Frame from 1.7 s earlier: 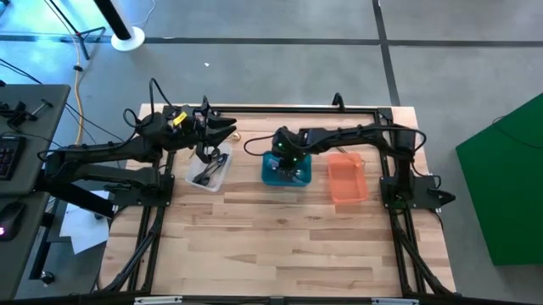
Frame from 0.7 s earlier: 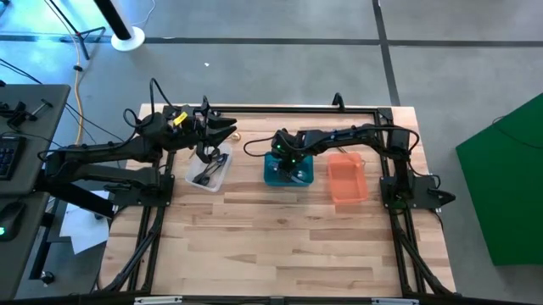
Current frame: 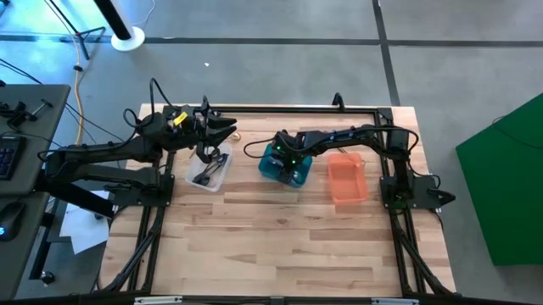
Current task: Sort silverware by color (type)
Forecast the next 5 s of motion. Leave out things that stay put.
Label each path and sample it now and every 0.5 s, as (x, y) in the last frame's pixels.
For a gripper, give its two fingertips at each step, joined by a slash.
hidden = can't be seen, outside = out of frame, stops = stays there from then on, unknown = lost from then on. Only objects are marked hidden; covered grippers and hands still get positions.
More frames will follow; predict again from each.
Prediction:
robot's left gripper: (237, 121)/(237, 127) (237, 121)/(237, 127) (237, 121)/(237, 127) (239, 123)/(239, 129) (239, 126)/(239, 128) (241, 132)/(241, 132) stops
robot's right gripper: (280, 173)/(284, 165) (280, 169)/(283, 161) (288, 161)/(290, 151) (295, 149)/(296, 140) (295, 146)/(295, 138) (295, 145)/(295, 145) stops

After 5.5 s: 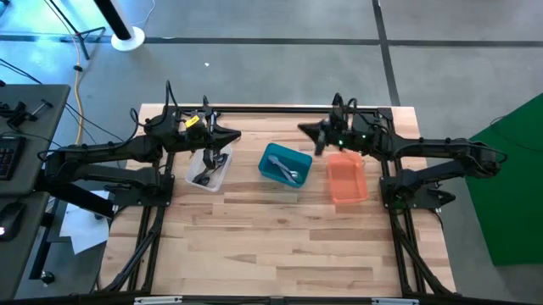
purple-handled silver spoon: hidden hidden (354, 136) (354, 136) (354, 136) (354, 136) (354, 136) (355, 136) (356, 136) (358, 136) (361, 124)
robot's right gripper: (299, 125)/(299, 125) (328, 122)/(328, 122) (340, 124)/(340, 124) (346, 131)/(346, 131) (347, 129)/(351, 135) (352, 129)/(355, 136) (352, 134)/(355, 141) (353, 136)/(356, 142) (358, 139)/(358, 140) (357, 136)/(358, 137) (358, 125)/(359, 127)

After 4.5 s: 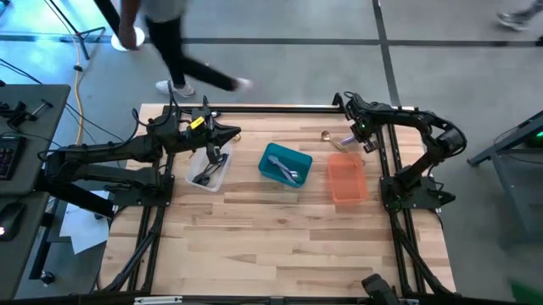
purple-handled silver spoon: (358, 136) (361, 124) (359, 115) (330, 97) (316, 109) (319, 140) (309, 142) (308, 143) (306, 143) (300, 146) (285, 147)
robot's left gripper: (241, 129)/(241, 129) (241, 129)/(241, 129) (241, 129)/(241, 129) (242, 140)/(242, 140) (241, 131)/(241, 131) (243, 137)/(243, 137) (243, 140)/(243, 140) (243, 140)/(243, 140) (243, 140)/(243, 140) (241, 137)/(241, 137) (237, 130)/(237, 130)
robot's right gripper: (357, 136)/(358, 137) (358, 125)/(359, 127) (360, 116)/(361, 117) (328, 99)/(328, 99) (315, 113)/(315, 112) (316, 149)/(316, 147) (306, 147)/(306, 145) (304, 148)/(304, 146) (304, 148)/(304, 146) (298, 147)/(298, 146) (287, 151)/(288, 150)

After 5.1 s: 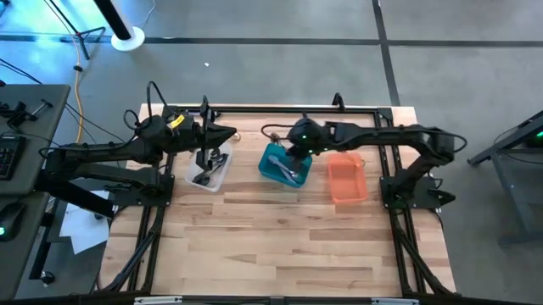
purple-handled silver spoon: (282, 147) (283, 153) (284, 159) (286, 162) stops
robot's right gripper: (288, 153)/(288, 152) (287, 165)/(288, 164) (288, 167)/(289, 166) (288, 168)/(290, 165) (287, 169)/(292, 162) (287, 169)/(292, 161) (285, 161)/(290, 152) (300, 149)/(304, 139) (307, 147)/(310, 138) (304, 147)/(303, 135) (303, 143)/(303, 141)

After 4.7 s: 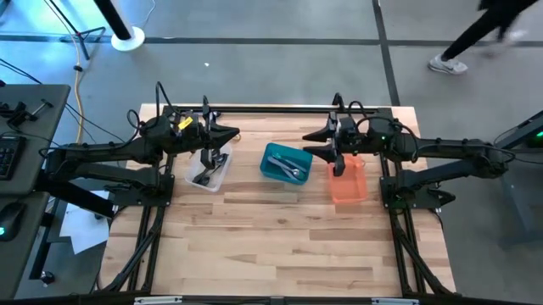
robot's left gripper: (240, 130)/(240, 130) (240, 130)/(240, 130) (240, 130)/(240, 130) (240, 130)/(240, 130) (240, 130)/(240, 130) (240, 130)/(240, 130) (240, 130)/(240, 130) (240, 130)/(240, 130) (240, 127)/(240, 127) (232, 107)/(237, 111) (218, 106)/(225, 110)
robot's right gripper: (303, 146)/(303, 138) (303, 142)/(303, 142) (303, 142)/(303, 142) (303, 150)/(303, 150) (304, 152)/(304, 152) stops

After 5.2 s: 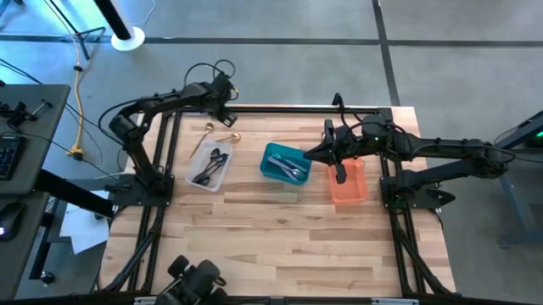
purple-handled silver spoon: hidden hidden hidden hidden hidden hidden hidden hidden (219, 118) (235, 131) (255, 148)
robot's left gripper: (218, 112)/(224, 116) (218, 112)/(223, 117) (216, 113)/(221, 119) (217, 114)/(222, 120) (215, 111)/(221, 116) (215, 112)/(217, 114) (217, 116)/(217, 116) (221, 109)/(221, 109) (232, 102)/(232, 102) (250, 106)/(250, 106) (249, 137)/(249, 137)

